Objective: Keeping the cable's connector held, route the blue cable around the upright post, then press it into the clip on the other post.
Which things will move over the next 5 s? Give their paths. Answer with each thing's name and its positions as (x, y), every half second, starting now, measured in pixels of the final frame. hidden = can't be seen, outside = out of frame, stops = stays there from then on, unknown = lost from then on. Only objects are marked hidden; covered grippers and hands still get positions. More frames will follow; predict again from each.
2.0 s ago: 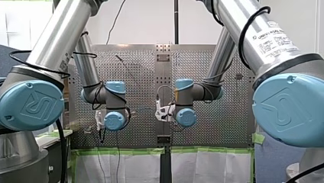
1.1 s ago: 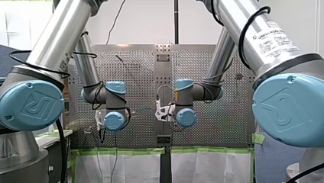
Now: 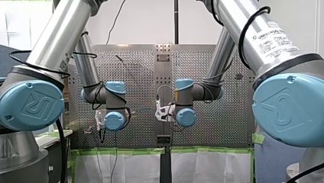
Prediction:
thin blue cable: (116, 142) (117, 142) (117, 142) (117, 142) (117, 143) (117, 144) (117, 144) (117, 144) (117, 142) (118, 135) (118, 128)
robot's left gripper: (127, 112) (127, 112) (127, 112) (127, 112) (127, 112) (126, 118) (126, 118) (126, 118) (128, 115) (125, 102) (123, 82)
robot's right gripper: (174, 108) (174, 108) (174, 108) (174, 108) (174, 108) (173, 120) (173, 122) (173, 122) (176, 115) (170, 94) (166, 70)

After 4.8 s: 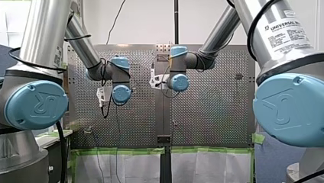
thin blue cable: (118, 131) (117, 123) (112, 115) (109, 109) (107, 109) (106, 109) (104, 112) (105, 114) (105, 116) (108, 117) (112, 118)
robot's left gripper: (125, 90) (120, 72) (116, 54) (113, 36) (112, 37) (107, 48) (102, 54) (105, 59) (110, 66) (112, 66) (115, 70)
robot's right gripper: (166, 79) (164, 61) (161, 53) (158, 46) (158, 41) (155, 43) (154, 51) (154, 59) (154, 71) (153, 84) (154, 90)

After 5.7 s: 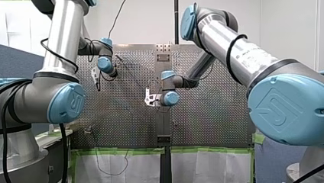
thin blue cable: (119, 119) (120, 119) (120, 120) (120, 121) (121, 121) (122, 118) (123, 116) (124, 114) (125, 112) stops
robot's right gripper: (157, 102) (157, 115) (160, 126) (164, 142) (173, 150) (182, 154) (189, 158) (193, 157) (193, 144) (193, 138) (194, 139)

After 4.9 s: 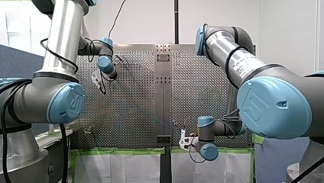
robot's left gripper: (115, 75) (114, 76) (113, 76) (111, 75) (110, 74) (111, 71) (110, 71) (110, 67) (109, 61) (108, 42) (110, 43)

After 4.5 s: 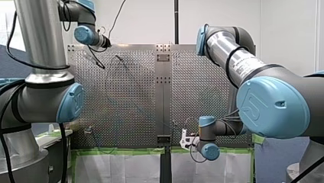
robot's left gripper: (108, 42) (110, 43) (109, 42) (111, 50) (112, 49) (113, 44) (113, 49) (113, 49) (115, 49) (128, 47) (138, 58)

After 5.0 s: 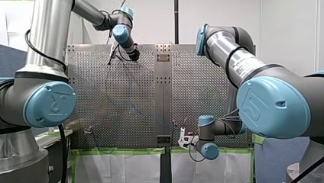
robot's left gripper: (138, 58) (138, 66) (136, 68) (133, 73) (133, 81) (132, 89) (130, 95) (132, 106) (138, 108) (138, 113) (144, 120)

